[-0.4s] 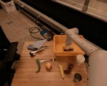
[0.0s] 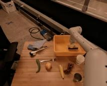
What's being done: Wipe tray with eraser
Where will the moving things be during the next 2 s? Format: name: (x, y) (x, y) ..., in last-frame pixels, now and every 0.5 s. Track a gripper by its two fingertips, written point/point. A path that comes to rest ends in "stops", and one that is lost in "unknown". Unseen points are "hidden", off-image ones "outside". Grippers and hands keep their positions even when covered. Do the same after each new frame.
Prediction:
black eraser: (73, 47) (71, 47) (66, 49) (69, 49) (73, 47)
robot's right gripper: (71, 47)/(71, 46) (69, 46)/(69, 45) (64, 48)/(64, 48) (68, 49)/(68, 49) (70, 46)/(70, 45)

